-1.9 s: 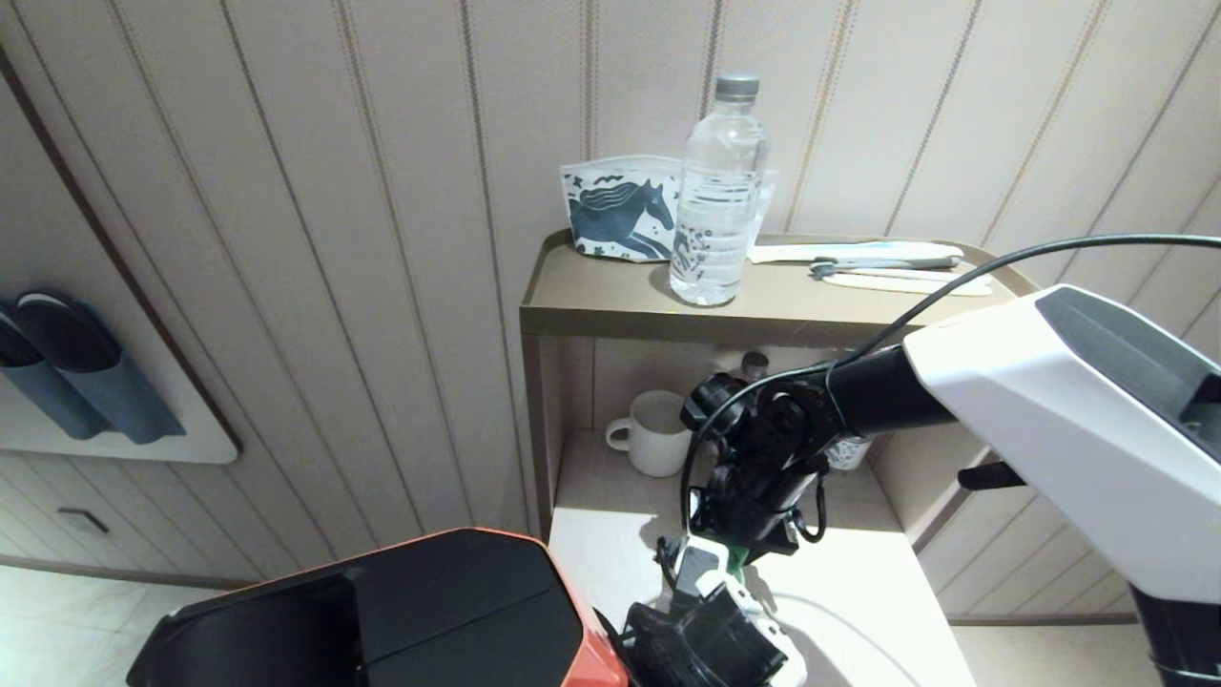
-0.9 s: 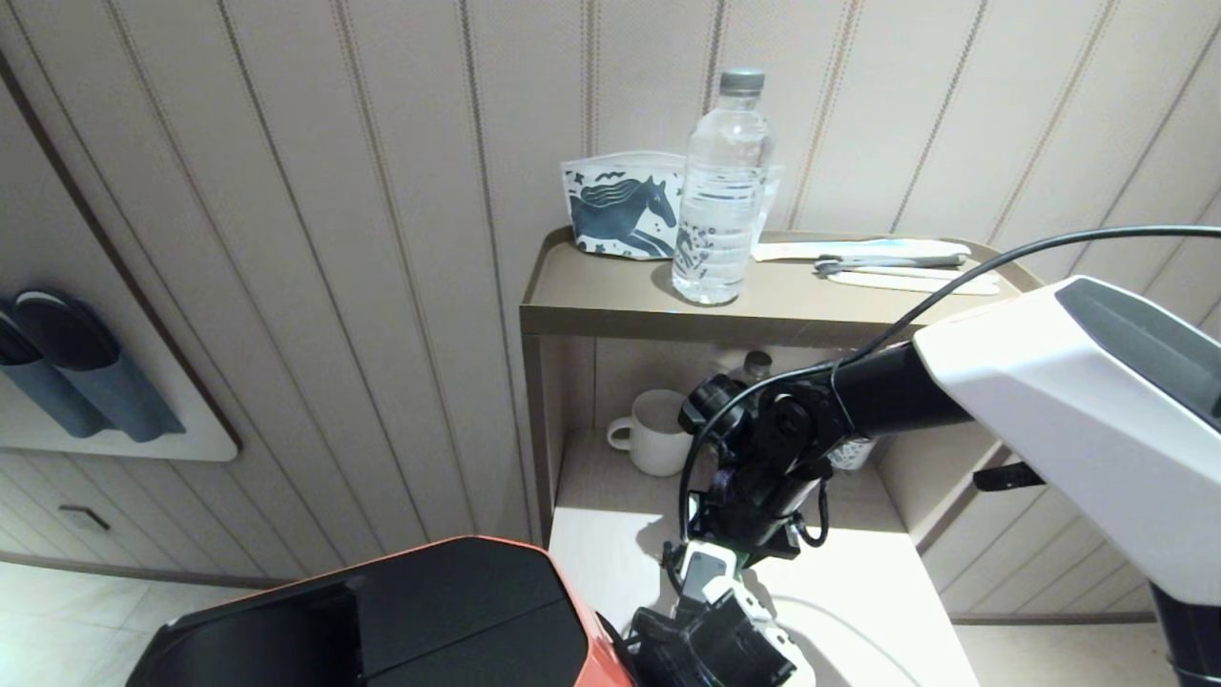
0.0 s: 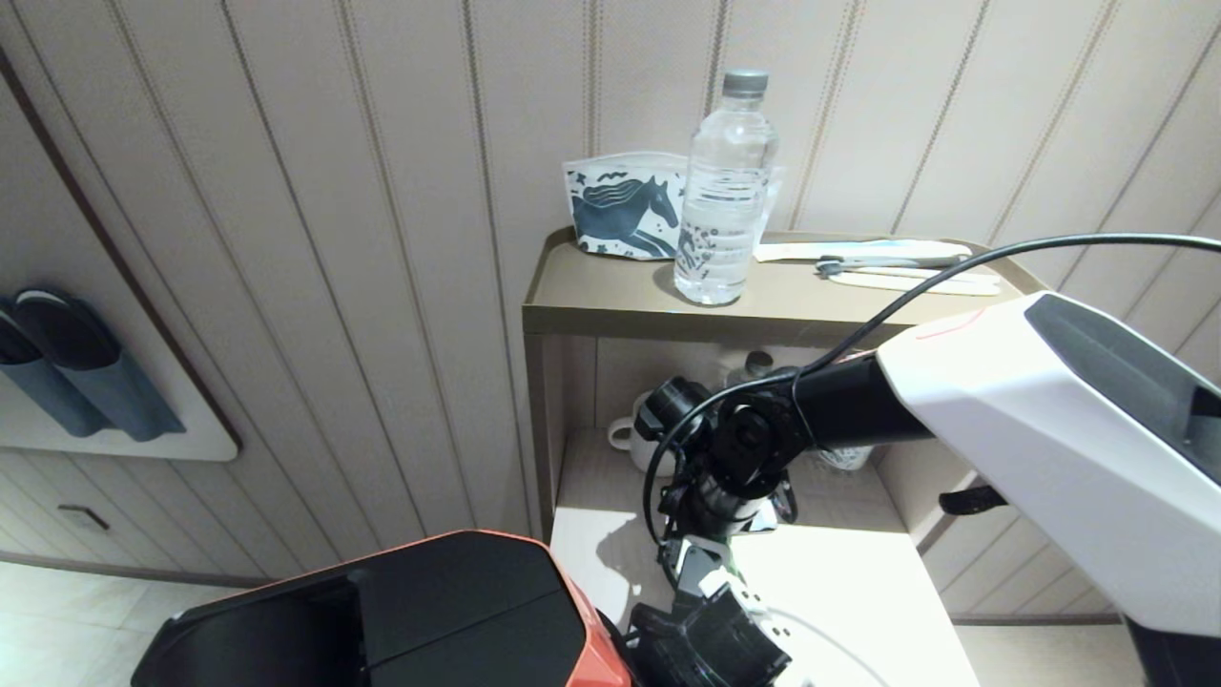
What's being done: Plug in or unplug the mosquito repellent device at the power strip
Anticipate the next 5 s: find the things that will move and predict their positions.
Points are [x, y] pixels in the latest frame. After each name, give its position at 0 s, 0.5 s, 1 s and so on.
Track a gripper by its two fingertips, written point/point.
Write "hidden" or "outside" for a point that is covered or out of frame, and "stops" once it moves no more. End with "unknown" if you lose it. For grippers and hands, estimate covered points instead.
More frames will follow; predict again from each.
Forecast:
green mosquito repellent device: [723, 555] [729, 539] [729, 525] [744, 538] [774, 547] [826, 565] [891, 596] [913, 608] [908, 583] [881, 553] [857, 531]
robot's left gripper: [691, 640]/[693, 641] [693, 611]/[694, 612] [682, 561]/[684, 562] [609, 606]/[611, 607] [473, 604]/[475, 604] [191, 600]/[194, 598] outside outside outside outside outside
robot's right gripper: [696, 538]/[742, 534] [699, 522]/[746, 518] [699, 510]/[747, 507] [714, 519]/[763, 516] [739, 524]/[792, 522] [779, 533]/[837, 533] [835, 556]/[900, 559] [851, 564]/[917, 568] [847, 544]/[912, 550] [817, 506]/[877, 505] [806, 478]/[867, 472]

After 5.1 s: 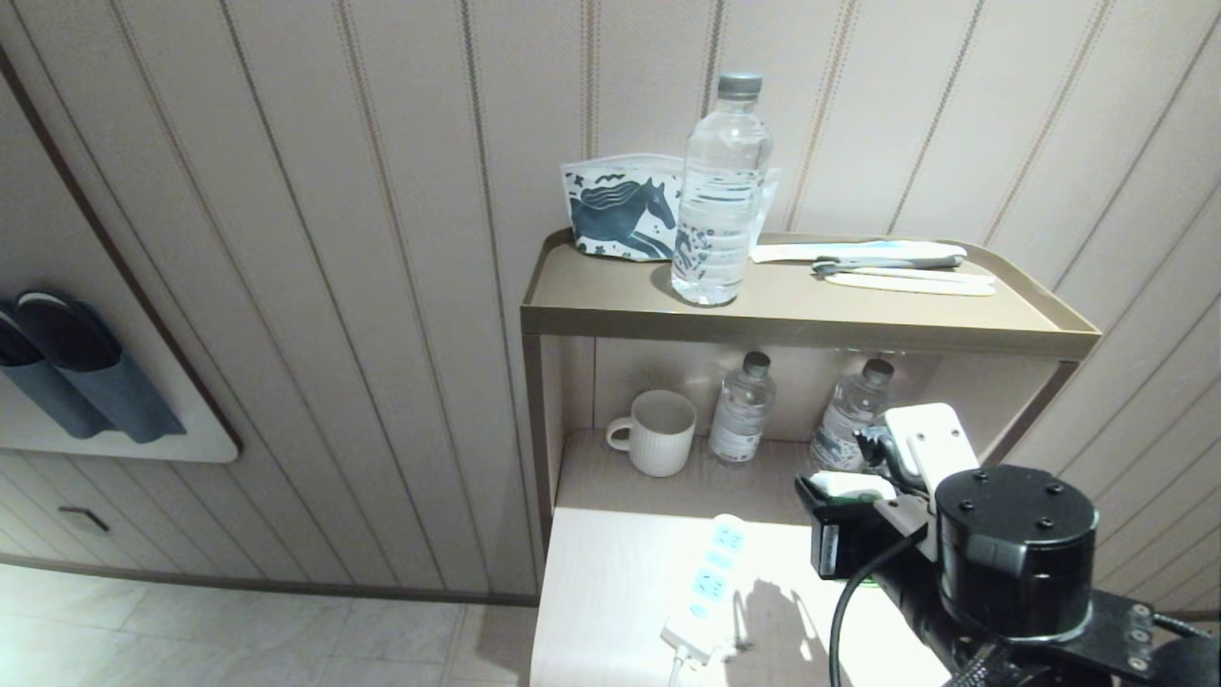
green mosquito repellent device: [855, 529] [826, 530] [839, 515] [844, 515] [850, 509] [869, 489] [863, 469] [842, 433] [819, 422] [808, 424] [804, 424]
white power strip: [708, 590] [708, 590] [708, 590] [709, 586] [715, 568] [725, 539] [733, 517] stops
robot's right gripper: [804, 478]/[865, 473] [787, 494]/[844, 489] [816, 496]/[872, 493] [820, 502]/[875, 499] [822, 491]/[879, 490] [835, 468]/[894, 469] [834, 417]/[895, 418] [822, 381]/[879, 383] [809, 375]/[863, 374] [799, 384]/[853, 383] [794, 386]/[859, 384]

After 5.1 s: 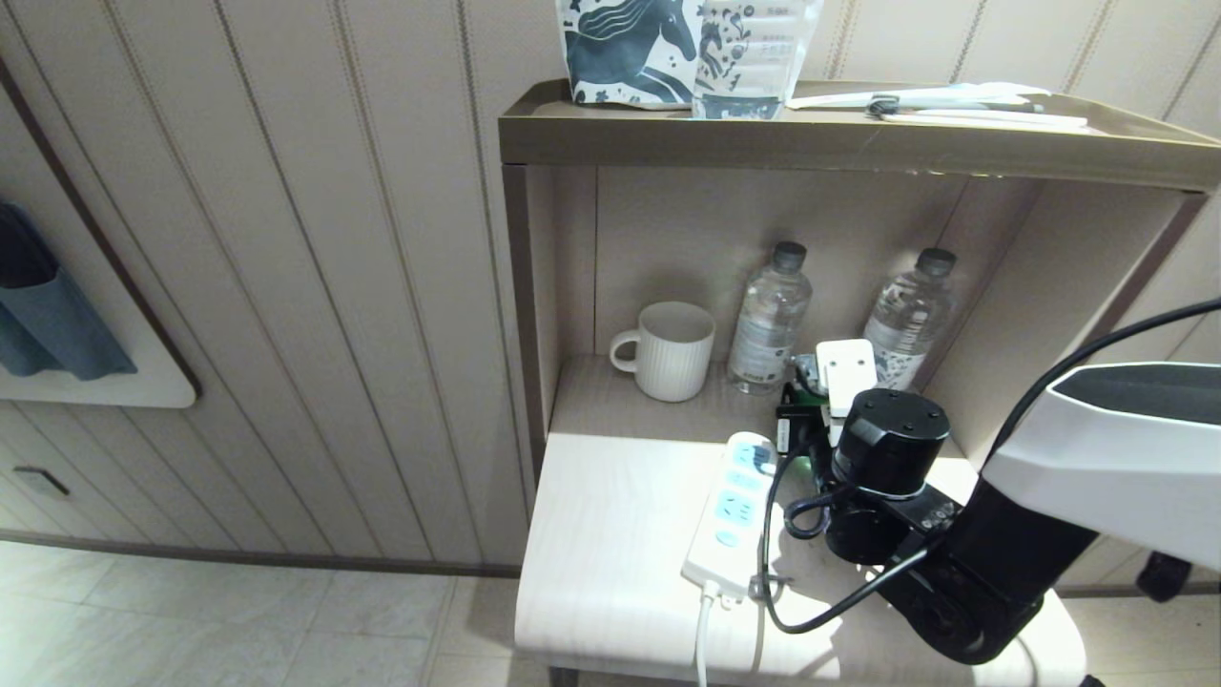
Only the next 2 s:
green mosquito repellent device: [803, 424] [795, 425] [765, 416] stops
robot's right gripper: [792, 386]/[861, 384] [790, 378]/[882, 377] [833, 361]/[951, 359] [1009, 365]/[1098, 364] [1212, 579]/[1217, 579]

